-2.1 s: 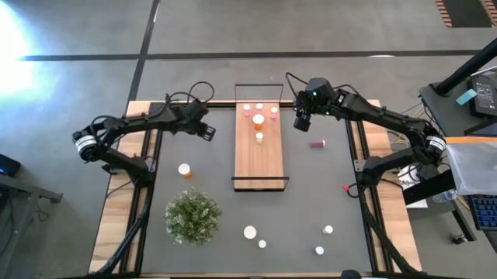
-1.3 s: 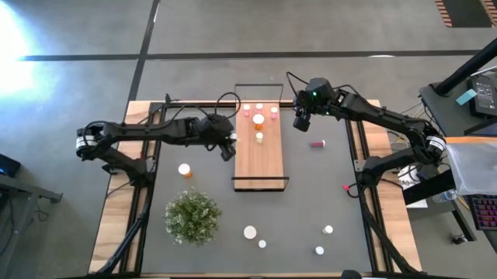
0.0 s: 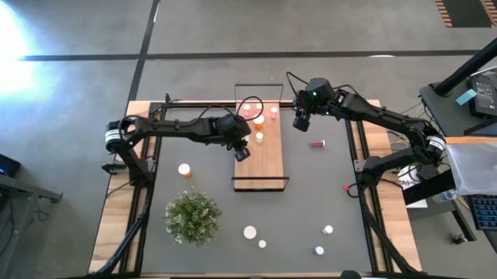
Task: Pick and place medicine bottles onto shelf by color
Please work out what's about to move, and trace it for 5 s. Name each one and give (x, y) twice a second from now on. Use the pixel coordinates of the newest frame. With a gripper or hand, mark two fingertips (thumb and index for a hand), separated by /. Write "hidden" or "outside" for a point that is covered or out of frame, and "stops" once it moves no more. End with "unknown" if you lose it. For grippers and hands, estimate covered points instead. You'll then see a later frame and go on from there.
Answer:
passerby's hand: outside outside outside outside outside outside outside outside outside (295, 23)/(301, 27) (232, 40)/(239, 47)
robot's left gripper: (245, 137)/(247, 141) (246, 139)/(248, 143) (248, 139)/(250, 143) (245, 136)/(247, 140) (244, 136)/(247, 140) (244, 134)/(247, 141) (239, 127)/(244, 135) (211, 138)/(218, 144) (192, 160)/(201, 163) (185, 166)/(198, 169) (180, 171)/(193, 174)

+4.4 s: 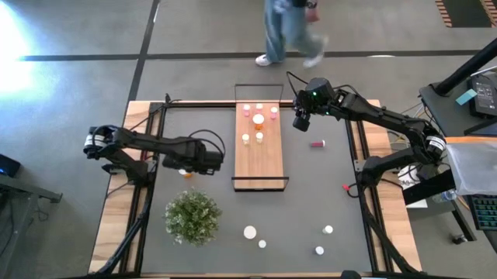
orange bottle with white cap: (186, 170) hidden hidden hidden hidden hidden hidden (211, 153) (212, 159) (200, 168) (194, 175)
passerby's hand: (308, 20)/(313, 22) (245, 37)/(251, 43) (182, 53)/(189, 63) (170, 46)/(180, 53) outside outside outside outside outside outside outside
robot's left gripper: (186, 165)/(199, 168) (180, 171)/(194, 173) (180, 171)/(193, 174) (185, 166)/(197, 173) (186, 168)/(196, 174) (189, 169)/(197, 174) (197, 156)/(204, 163) (202, 151)/(207, 157) (204, 160)/(210, 162) (193, 173)/(201, 173) (187, 179)/(197, 179)

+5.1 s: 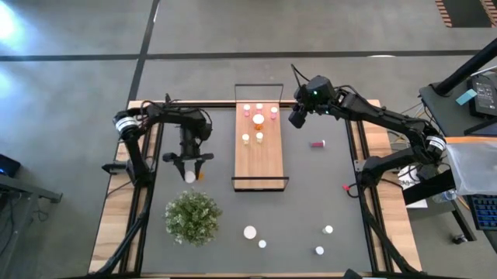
orange bottle with white cap: (193, 176) (186, 176) (190, 176) (195, 175) (196, 174) (195, 175) (193, 175) (192, 173) (192, 170) stops
robot's left gripper: (185, 180)/(195, 180) (177, 178)/(187, 179) (185, 178)/(194, 179) (187, 178)/(196, 178) (189, 178)/(198, 178) (187, 177)/(197, 177) (184, 178)/(194, 179) (185, 177)/(194, 177) (183, 173)/(194, 173) (185, 171)/(196, 172) (187, 159)/(199, 160)

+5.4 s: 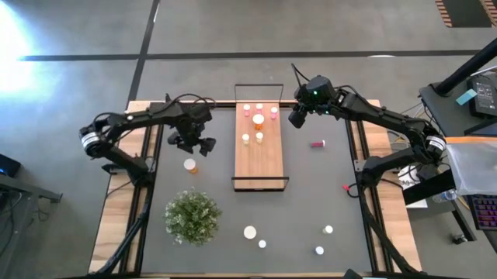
robot's left gripper: (193, 153)/(205, 155) (192, 156)/(203, 163) (189, 160)/(200, 167) (185, 163)/(197, 169) (185, 163)/(197, 169) (183, 167)/(195, 172) (185, 171)/(195, 176) (190, 172)/(196, 175) (191, 170)/(198, 173) (193, 165)/(202, 169) (196, 159)/(204, 163)

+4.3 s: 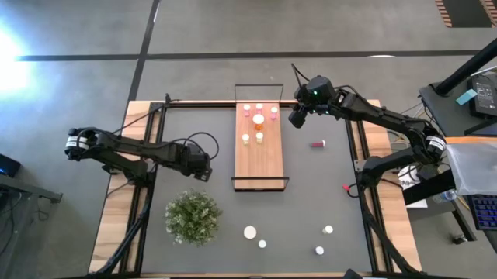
orange bottle with white cap: hidden hidden hidden hidden hidden hidden (230, 129) (236, 127) (241, 125) stops
robot's left gripper: (192, 168)/(201, 172) (195, 162)/(204, 166) (198, 158)/(207, 162) (199, 157)/(207, 161) (200, 157)/(207, 161) (210, 147)/(217, 152) (224, 129)/(230, 134) (236, 123)/(240, 129) (241, 121)/(245, 127) stops

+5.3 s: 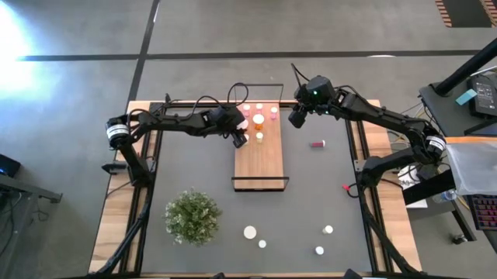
robot's left gripper: (242, 122)/(246, 129) (242, 123)/(246, 129) (242, 121)/(246, 128) (242, 121)/(247, 128) (241, 120)/(246, 128) (240, 119)/(246, 127) (234, 118)/(240, 126) (219, 131)/(225, 139) (215, 148)/(220, 157) (219, 157)/(224, 169) (245, 181)/(247, 195)

